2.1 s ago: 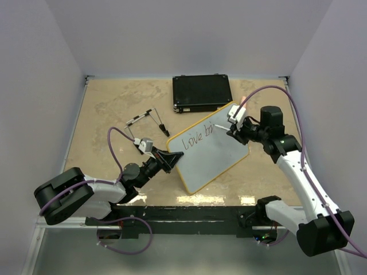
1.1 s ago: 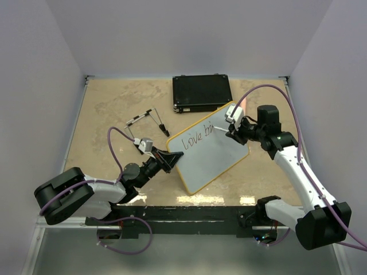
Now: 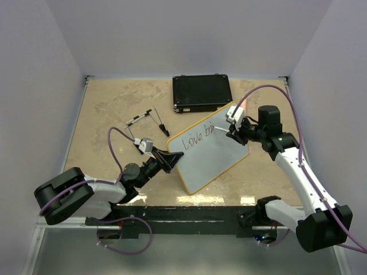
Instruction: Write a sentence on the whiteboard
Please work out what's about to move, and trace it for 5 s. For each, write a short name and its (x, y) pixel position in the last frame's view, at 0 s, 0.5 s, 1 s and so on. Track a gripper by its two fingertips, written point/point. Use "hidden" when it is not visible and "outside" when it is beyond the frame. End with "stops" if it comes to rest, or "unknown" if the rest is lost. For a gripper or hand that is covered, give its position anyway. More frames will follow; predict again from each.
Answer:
white marker pen: (224, 130) (224, 127) (225, 127) (227, 130) (227, 131) (229, 123) stops
robot's right gripper: (227, 133)/(228, 131) (227, 130)/(229, 128) (228, 130)/(229, 128) (230, 135)/(231, 133) (231, 133)/(232, 131) (232, 126)/(233, 124) stops

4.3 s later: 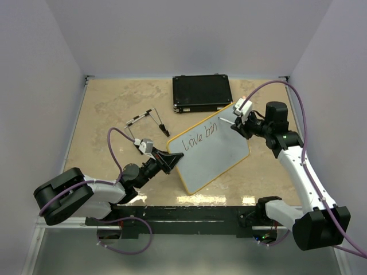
white marker pen: (229, 122) (229, 122) (230, 126) (230, 130) (230, 128) (230, 129) (229, 132) (229, 130) stops
robot's right gripper: (232, 126)/(233, 124) (232, 125)/(234, 123) (233, 130)/(234, 128) (234, 133)/(235, 131) (233, 131)/(234, 129) (232, 131)/(233, 129) (232, 135)/(233, 133) (234, 132)/(235, 130) (234, 131)/(235, 129) (235, 135)/(236, 133) (235, 136)/(236, 134)

